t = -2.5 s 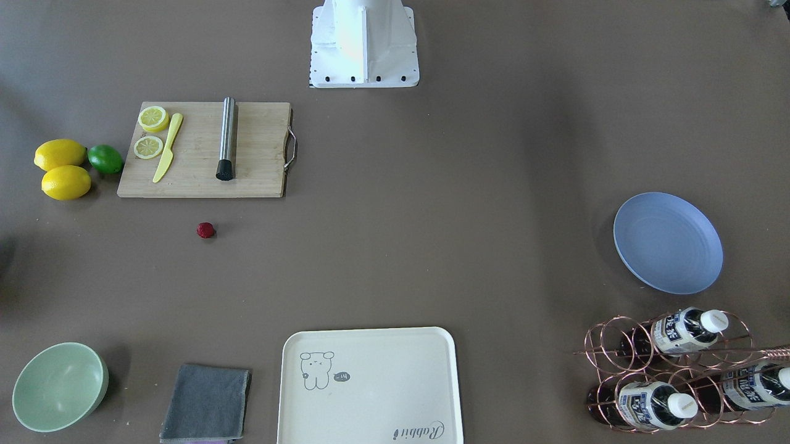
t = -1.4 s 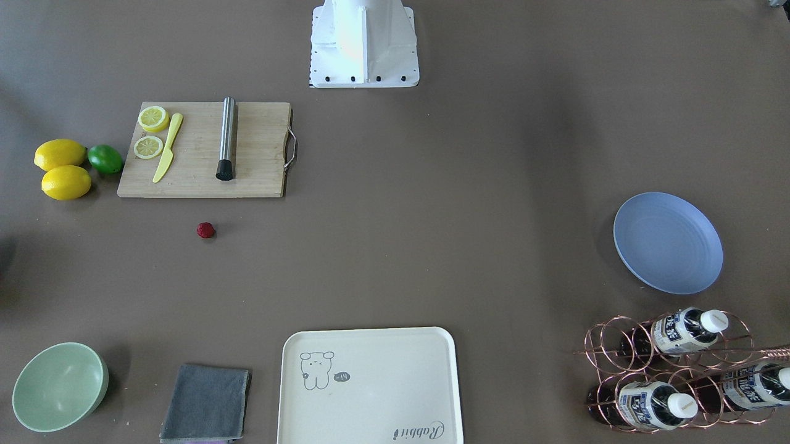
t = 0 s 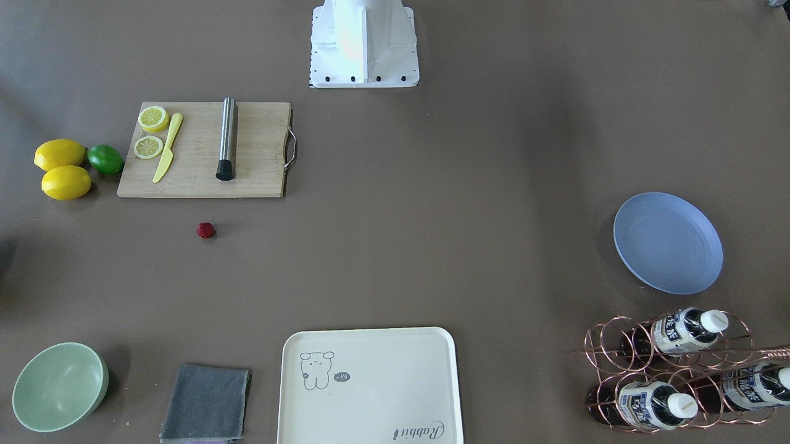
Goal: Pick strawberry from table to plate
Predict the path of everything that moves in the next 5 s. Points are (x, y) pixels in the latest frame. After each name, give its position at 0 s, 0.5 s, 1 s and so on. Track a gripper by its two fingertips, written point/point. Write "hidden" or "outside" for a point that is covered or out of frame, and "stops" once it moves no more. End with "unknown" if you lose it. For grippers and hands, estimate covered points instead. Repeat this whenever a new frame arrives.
blue plate: (668, 243) (668, 243) (668, 243) (668, 243) (668, 243) (668, 243) (668, 243) (668, 243) (668, 243) (665, 235) (654, 217)
robot's left gripper: outside outside outside outside outside outside/(770, 220) (763, 237)/(723, 226) (739, 236)/(700, 224) (729, 234)/(692, 223) (722, 233)/(695, 225) (705, 231)/(701, 230)

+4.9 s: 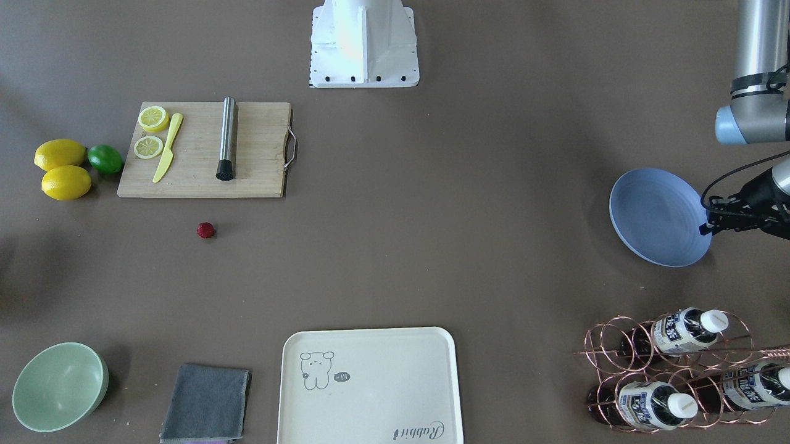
blue plate: (660, 217) (632, 218) (603, 218) (554, 214) (483, 206) (412, 198) (371, 195) (373, 198) stops
robot's left gripper: (707, 231)/(702, 230) (696, 234)/(694, 233) (649, 225)/(647, 225) (541, 209)/(539, 209) (449, 200)/(448, 200) (426, 192)/(424, 192) (424, 190)/(422, 189) (436, 192)/(420, 191) (451, 191)/(413, 187) (458, 190)/(420, 185) (465, 187)/(427, 181)
robot's right gripper: outside outside (10, 207)/outside (70, 223)/(20, 224) (109, 226)/(62, 225) (156, 222)/(109, 222) (186, 216)/(141, 216) (213, 221)/(169, 220) (218, 234)/(174, 232) (222, 233)/(179, 230) (226, 228)/(186, 225)

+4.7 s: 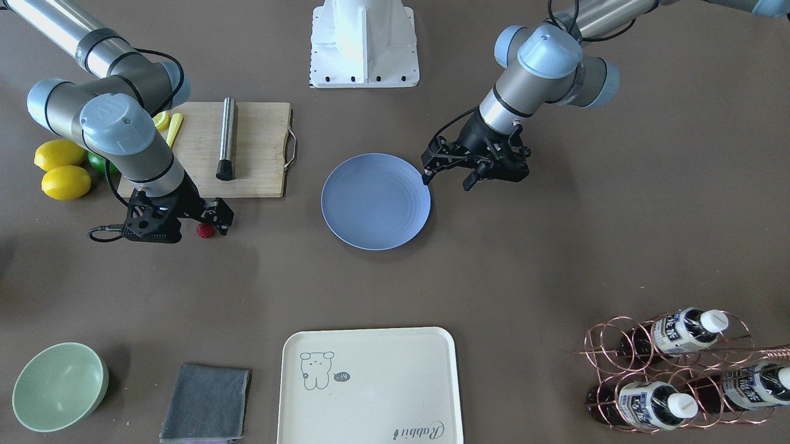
red strawberry: (205, 231) (205, 231) (205, 231) (234, 215) (271, 195) (307, 191) (342, 191) (367, 192) stops
robot's left gripper: (463, 187)/(425, 182) (466, 187)/(428, 181) (466, 185)/(428, 179) (501, 187)/(463, 179) (599, 202)/(556, 186) (692, 198)/(645, 184) (767, 200)/(720, 188) outside/(742, 189) outside/(749, 191) outside/(753, 191) outside/(755, 191)
robot's right gripper: (225, 230)/(183, 227) (222, 229)/(196, 227) (214, 231)/(200, 230) (234, 213)/(218, 212) (294, 190)/(279, 188) (333, 172)/(318, 172) (365, 176)/(350, 175) (376, 194)/(362, 193) (378, 197)/(363, 197) (378, 195)/(363, 195) (387, 195)/(354, 193)

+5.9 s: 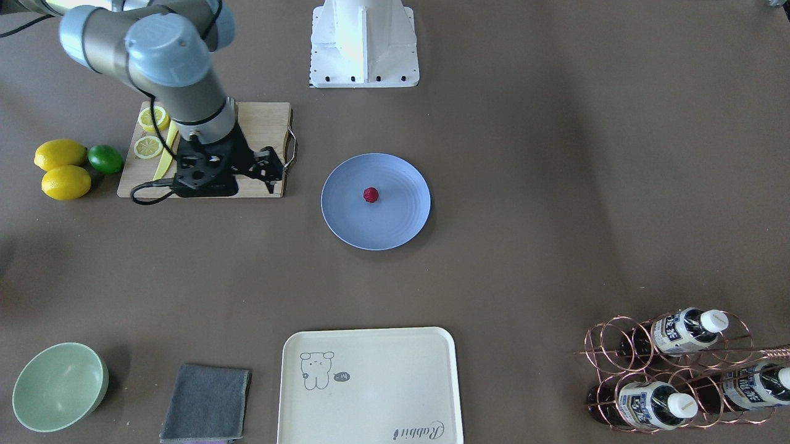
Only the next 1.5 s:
robot's right gripper: (286, 190)/(238, 190) (122, 196)/(67, 203) outside outside

